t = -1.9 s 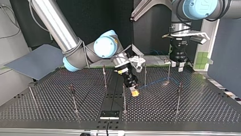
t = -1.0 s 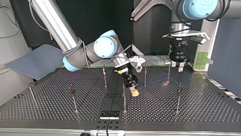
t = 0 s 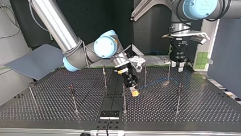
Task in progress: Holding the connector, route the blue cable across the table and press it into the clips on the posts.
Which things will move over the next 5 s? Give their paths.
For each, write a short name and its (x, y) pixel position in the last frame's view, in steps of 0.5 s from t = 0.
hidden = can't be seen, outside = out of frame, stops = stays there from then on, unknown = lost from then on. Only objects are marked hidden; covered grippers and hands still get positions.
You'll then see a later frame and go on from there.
blue cable with connector: (172, 79) (172, 79) (172, 79) (173, 76) (174, 72) (174, 71) (174, 71) (174, 72) (174, 73) (174, 72) (173, 71)
robot's left gripper: (177, 68) (177, 68) (177, 68) (180, 66) (181, 68) (175, 64) (173, 62) (169, 65) (169, 71) (169, 74) (170, 70)
robot's right gripper: (136, 90) (136, 90) (136, 90) (145, 83) (145, 74) (145, 80) (141, 80) (142, 81) (142, 81) (142, 81) (141, 77)

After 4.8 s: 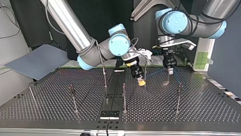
blue cable with connector: (174, 72) (172, 70) (168, 69) (166, 69) (165, 69) (165, 71) (164, 73) (163, 75) stops
robot's left gripper: (171, 73) (167, 65) (158, 59) (155, 65) (154, 64) (156, 69) (154, 73) (157, 78) (156, 75) (156, 68) (152, 63)
robot's right gripper: (142, 80) (139, 74) (132, 68) (129, 67) (128, 65) (127, 67) (125, 70) (121, 72) stops

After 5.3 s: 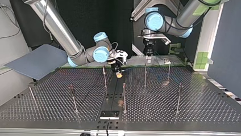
blue cable with connector: (161, 74) (160, 74) (160, 75) (159, 75) (159, 74) (158, 73) (157, 74) (156, 75) (154, 74) (154, 74) (152, 77)
robot's left gripper: (148, 60) (137, 62) (135, 68) (132, 73) (132, 77) (133, 72) (135, 73) (136, 78) (135, 87) (138, 89) (138, 91)
robot's right gripper: (120, 73) (118, 74) (118, 74) (118, 74) (117, 74) (115, 78) (111, 76) (106, 76) (101, 80) (99, 80) (101, 79)

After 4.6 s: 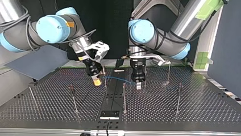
blue cable with connector: (154, 74) (151, 77) (148, 79) (146, 79) (145, 80) (144, 79) (143, 77) stops
robot's left gripper: (138, 88) (140, 93) (139, 97) (139, 100) (140, 100) (142, 94) (136, 83) (127, 76) (113, 76) (112, 84) (110, 93)
robot's right gripper: (100, 79) (100, 80) (97, 83) (93, 85) (89, 86) (89, 86) (88, 87) stops

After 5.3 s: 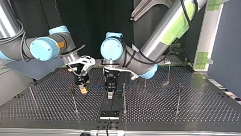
blue cable with connector: (141, 77) (141, 76) (140, 73) (140, 72) (139, 72) (138, 71) (137, 72) (137, 73) stops
robot's left gripper: (110, 96) (113, 87) (114, 79) (114, 68) (115, 62) (111, 67) (112, 70) (112, 77) (114, 77) (114, 72) (111, 66)
robot's right gripper: (87, 88) (87, 85) (88, 77) (90, 70) (91, 62) (88, 64) (86, 66) (83, 69) (84, 74) (82, 74) (80, 73)

